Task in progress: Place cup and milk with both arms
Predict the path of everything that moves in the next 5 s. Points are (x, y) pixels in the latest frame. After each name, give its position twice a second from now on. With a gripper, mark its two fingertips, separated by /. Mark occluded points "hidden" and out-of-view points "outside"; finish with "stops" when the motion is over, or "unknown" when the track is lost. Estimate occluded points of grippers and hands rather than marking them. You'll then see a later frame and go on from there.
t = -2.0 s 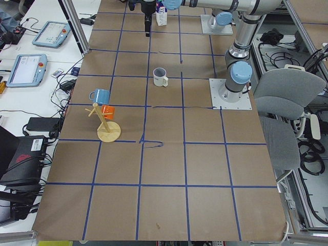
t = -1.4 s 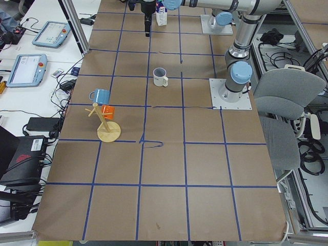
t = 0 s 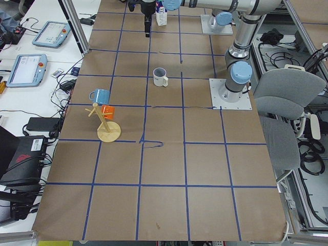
white mug: (160, 77) (160, 77) (160, 77) (160, 77) (160, 77) (160, 77) (160, 77) (160, 77) (159, 73) (158, 65) (159, 57)
left gripper: (148, 37)/(148, 34) (148, 37)/(148, 34) (148, 38)/(148, 35) (148, 45)/(147, 42) (148, 56)/(147, 52) (150, 77)/(148, 72) (154, 81)/(152, 76) (158, 82)/(157, 78) (158, 76)/(157, 73) (157, 66)/(156, 63) (158, 57)/(157, 54)
right gripper: (151, 13)/(151, 10) (151, 13)/(151, 10) (151, 13)/(151, 10) outside outside outside outside (158, 12)/(158, 7) (158, 10)/(158, 5) (158, 6)/(158, 2) (157, 4)/(157, 1)

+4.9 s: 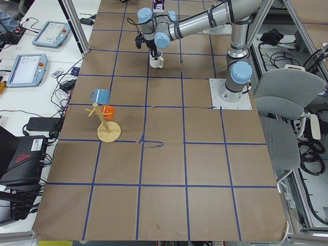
white mug: (156, 59) (165, 53) (173, 47) stops
blue and white milk carton: (159, 9) (157, 9) (155, 9) (159, 17) (162, 24) (167, 29) (169, 33) stops
left gripper: (155, 58)/(155, 56) (164, 52)/(163, 50) (173, 46)/(172, 44) (171, 47)/(170, 44) (167, 48)/(166, 43) (159, 47)/(159, 43) (155, 44)/(155, 40) (155, 40)/(155, 37) (152, 38)/(152, 35) (148, 38)/(148, 34) (148, 38)/(148, 35)
right gripper: (157, 4)/(157, 1) (156, 4)/(156, 1) (155, 4)/(155, 1) (158, 11)/(158, 8) (162, 18)/(162, 14) (165, 23)/(165, 19) (167, 25)/(167, 21) (166, 24)/(166, 20) (163, 20)/(163, 17) (159, 15)/(159, 12) (156, 14)/(156, 11)

